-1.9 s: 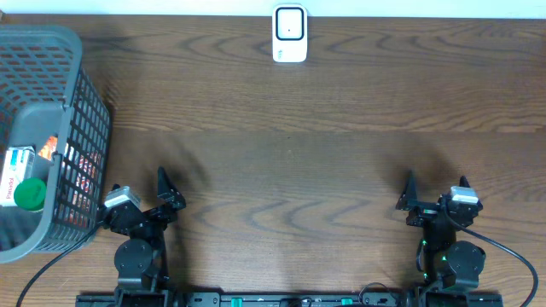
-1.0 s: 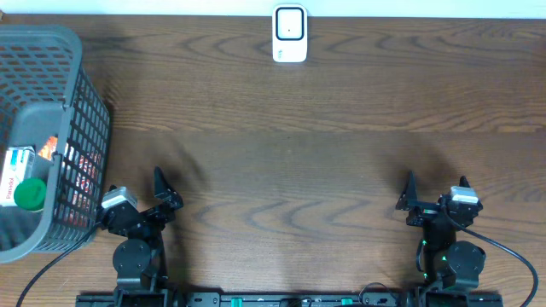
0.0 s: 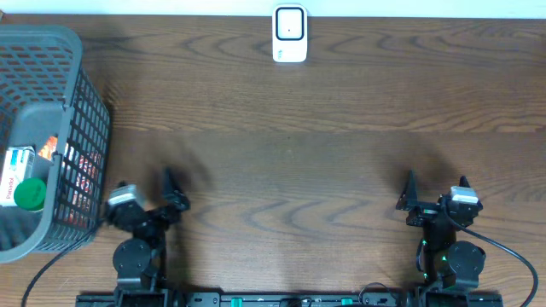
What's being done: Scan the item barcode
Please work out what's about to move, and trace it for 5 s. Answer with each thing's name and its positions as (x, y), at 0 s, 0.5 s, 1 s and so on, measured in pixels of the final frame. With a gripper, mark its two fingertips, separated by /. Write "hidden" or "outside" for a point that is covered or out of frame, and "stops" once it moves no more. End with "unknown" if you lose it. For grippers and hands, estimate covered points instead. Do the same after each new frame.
left gripper: (122, 181)/(167, 168) (158, 163)/(202, 161) (179, 152)/(223, 157) outside outside outside (6, 149)/(26, 148) (16, 168)/(39, 165) (21, 183)/(47, 179) (20, 193)/(46, 187) (19, 186)/(45, 181)

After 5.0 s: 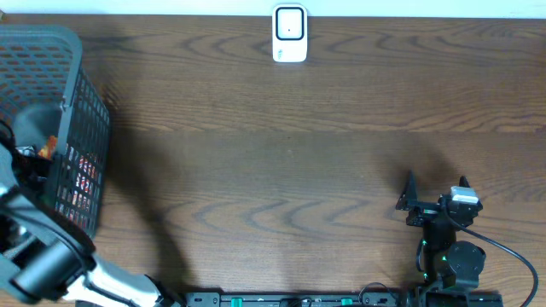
white jar with green lid: hidden hidden (260, 111) (270, 134) (280, 149) stops
left gripper: (19, 186)/(45, 181) (45, 99)/(71, 113) (173, 85)/(194, 101) (260, 126)/(281, 134) (266, 143)/(293, 152) (220, 80)/(247, 98) outside (13, 115)/(36, 115) (32, 133)/(52, 138) (42, 143)/(59, 151) outside

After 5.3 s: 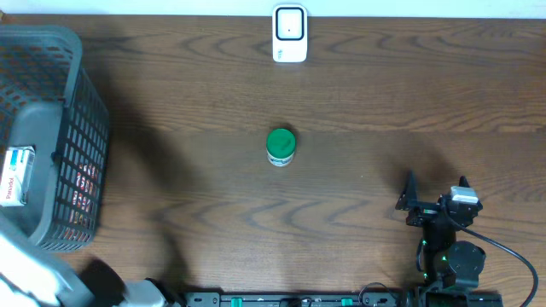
red candy bar: (83, 194) hidden hidden (83, 194) hidden hidden (83, 194) (83, 194) (85, 195) (87, 193) (97, 181)
left gripper: outside (236, 66)/(247, 82) (273, 97)/(285, 116) (309, 128)/(323, 150) outside outside outside (42, 135)/(60, 141) (54, 160)/(72, 171) (67, 174)/(84, 184) (85, 167)/(97, 175)

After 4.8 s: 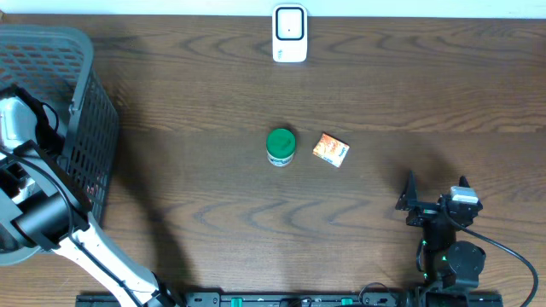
red candy bar: (85, 189) (124, 165) (169, 139) (214, 113) (248, 158) (278, 140) (298, 118) (328, 140) (367, 185) (391, 212) (391, 212)
left gripper: (71, 175)/(84, 182) (117, 153)/(127, 162) (170, 130)/(178, 141) (223, 107)/(229, 120) (260, 149)/(263, 160) (280, 137)/(282, 146) (294, 119)/(294, 127) (302, 99)/(303, 117) (306, 76)/(310, 108) (294, 47)/(305, 67) (60, 9)/(78, 26)

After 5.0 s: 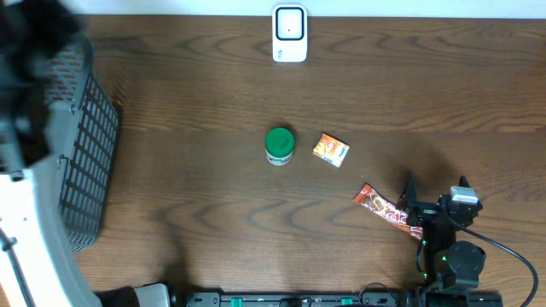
white Panadol box: hidden (22, 174) (22, 174) (22, 174) (24, 173) (28, 171) (32, 168) (39, 159) stops
left gripper: (60, 9)/(78, 26) outside outside outside (19, 171)/(47, 166) (21, 171)/(46, 164) (23, 171)/(46, 162) (27, 152)/(49, 144) (24, 146)/(45, 136) (30, 160)/(54, 147) (32, 165)/(56, 152)

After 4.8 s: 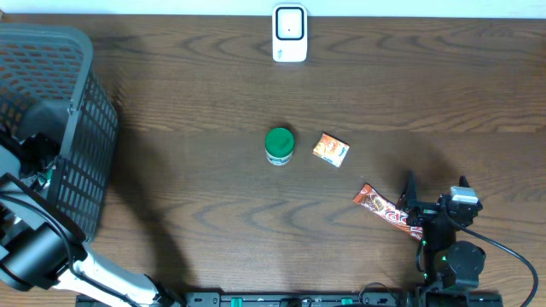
white Panadol box: (39, 159) (39, 159) (19, 149) (25, 130) (128, 91) (192, 126) (204, 167) hidden hidden (220, 165) (220, 165)
left gripper: (32, 165)/(59, 150) (31, 165)/(51, 156) (14, 149)/(31, 140) (20, 126)/(34, 121) (120, 90)/(132, 101) (190, 127)/(206, 130) (200, 173)/(216, 161) (228, 179)/(236, 155) (192, 135)/(227, 116) (141, 78)/(212, 68) (30, 70)/(105, 43)

